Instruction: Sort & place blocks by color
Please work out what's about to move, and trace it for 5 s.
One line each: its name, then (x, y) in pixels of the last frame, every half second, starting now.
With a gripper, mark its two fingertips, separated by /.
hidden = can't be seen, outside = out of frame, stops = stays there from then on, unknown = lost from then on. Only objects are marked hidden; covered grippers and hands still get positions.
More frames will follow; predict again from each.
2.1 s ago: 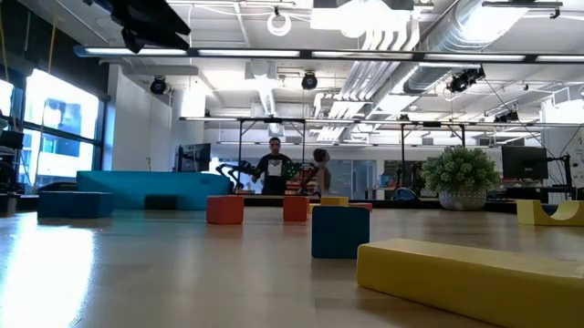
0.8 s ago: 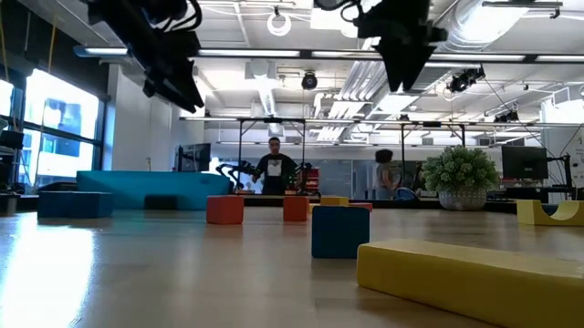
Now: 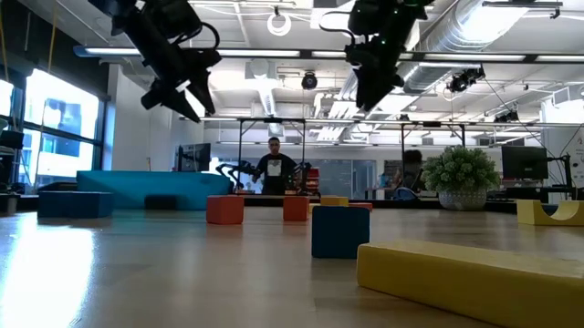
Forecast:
blue rectangular block: (92, 205) (92, 205) (92, 205) (92, 205) (92, 205) (92, 205) (92, 205) (92, 205) (93, 205) (98, 206) (116, 202)
robot's left gripper: (201, 121)/(213, 114) (213, 121)/(224, 113) (165, 141)/(178, 133) (123, 141)/(137, 135) (118, 139)/(132, 132) (107, 135)/(129, 131) (102, 138)/(128, 137) (88, 163)/(115, 168) (87, 191)/(115, 198) (88, 212)/(114, 221) (108, 218)/(111, 219)
robot's right gripper: (356, 109)/(364, 112) (335, 96)/(342, 100) (331, 93)/(338, 99) (327, 91)/(336, 99) (323, 86)/(332, 95) (323, 84)/(330, 93) (324, 85)/(330, 93) (326, 86)/(332, 94) (329, 87)/(334, 95) stops

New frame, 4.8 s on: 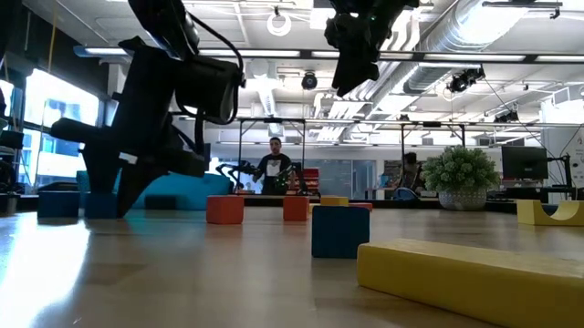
blue rectangular block: (101, 206) (138, 196) (172, 167) (204, 103) (230, 56) (247, 41) (264, 25) (271, 29) (279, 33) (287, 37) (387, 42)
robot's left gripper: (101, 215)/(114, 220) (132, 213)/(132, 213) (173, 181)/(173, 181) (221, 97)/(221, 97) (233, 61)/(233, 61) (252, 46)/(252, 46) (271, 28)/(271, 28) (277, 22)/(277, 22) (277, 25)/(277, 23) (270, 41)/(266, 33) (262, 54)/(258, 46)
robot's right gripper: (332, 89)/(337, 97) (332, 89)/(337, 97) (335, 89)/(342, 98) (330, 72)/(336, 85) (296, 33)/(298, 48) (266, 0)/(272, 19) outside/(270, 15) outside/(270, 15) (267, 2)/(270, 13) (283, 22)/(287, 33) (358, 39)/(363, 50)

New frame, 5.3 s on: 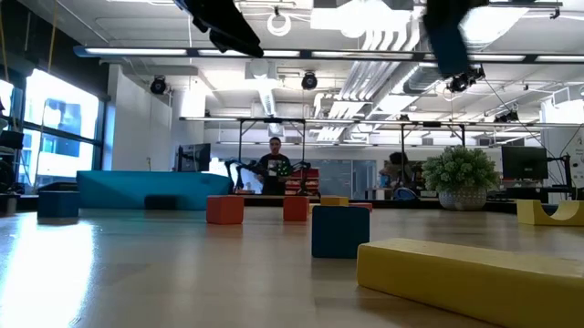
blue rectangular block: (447, 46) (544, 32) hidden hidden hidden hidden hidden hidden hidden hidden hidden
red cube: (224, 210) (224, 210) (224, 210) (224, 210) (224, 210) (221, 206) (213, 197) (204, 188) (192, 145) (166, 76) (133, 53)
robot's left gripper: (262, 54)/(258, 45) (264, 61)/(262, 51) (267, 100)/(265, 90) (258, 131)/(255, 123) (237, 173)/(245, 168) (224, 191)/(234, 189) (214, 215)/(224, 215) (215, 219)/(218, 220) (186, 156)/(186, 154) (167, 83)/(166, 77) (140, 63)/(138, 57)
robot's right gripper: (430, 31)/(435, 42) outside outside outside outside outside outside outside outside (451, 123)/(442, 113) (371, 150)/(368, 144)

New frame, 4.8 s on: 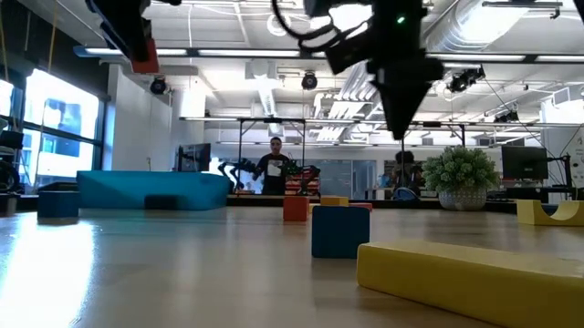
red cube: (144, 56) (116, 48) (72, 37) (37, 25) hidden hidden hidden hidden hidden hidden hidden
robot's left gripper: (147, 70)/(145, 64) (118, 63)/(117, 57) (80, 58)/(83, 51) outside outside outside outside outside outside outside outside
robot's right gripper: (399, 140)/(393, 132) (338, 157)/(335, 154) (322, 157)/(310, 154) (307, 154)/(293, 149) (309, 181)/(294, 176) (314, 193)/(298, 188) (314, 205)/(298, 201) (312, 207)/(297, 202) (317, 213)/(301, 207) (319, 213)/(305, 208) (331, 213)/(324, 212)

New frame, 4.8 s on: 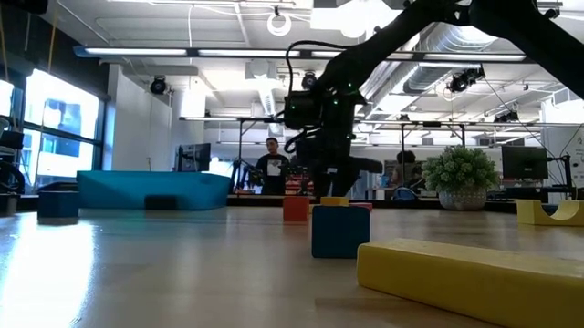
flat yellow block: (330, 209) (330, 209) (330, 207) (300, 171) (275, 138) (253, 108) (252, 108) (240, 97) (240, 97) (214, 118) (183, 140)
robot's left gripper: outside (54, 13)/outside (124, 43)/(133, 15) (156, 69)/(167, 51) (184, 82)/(197, 67) (212, 105)/(223, 89) (228, 109)/(238, 92) (236, 101)/(243, 86) (238, 96)/(239, 94) (219, 117)/(219, 116) (179, 136)/(180, 136)
robot's right gripper: (334, 215)/(323, 213) (327, 210)/(321, 209) (326, 210)/(320, 209) (307, 176)/(303, 176) (275, 129)/(273, 129) (260, 115)/(261, 114) (259, 114)/(261, 112) (246, 103)/(248, 102) (246, 103)/(249, 101) (255, 110)/(258, 108) (298, 129)/(299, 127)

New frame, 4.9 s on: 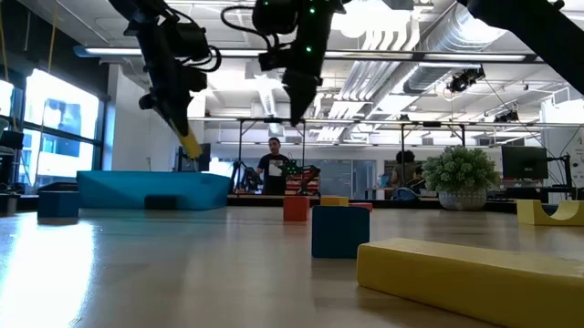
flat yellow block: (185, 138) (166, 156) hidden hidden hidden hidden hidden hidden hidden hidden hidden
robot's left gripper: (183, 135)/(184, 135) (161, 150)/(163, 150) (156, 157)/(159, 156) (159, 153)/(166, 152) (185, 125)/(193, 122) (187, 123)/(194, 120) (187, 123)/(194, 120) (187, 123)/(194, 121) (192, 121)/(199, 116) (204, 110)/(210, 99) (217, 72)/(219, 54)
robot's right gripper: (291, 126)/(292, 124) (324, 139)/(327, 138) (339, 145)/(342, 147) (344, 147)/(344, 148) (347, 171)/(342, 173) (332, 191)/(330, 192) (330, 201)/(327, 201) (332, 208)/(331, 207) (322, 189)/(322, 190) (301, 125)/(300, 129) (286, 48)/(285, 53)

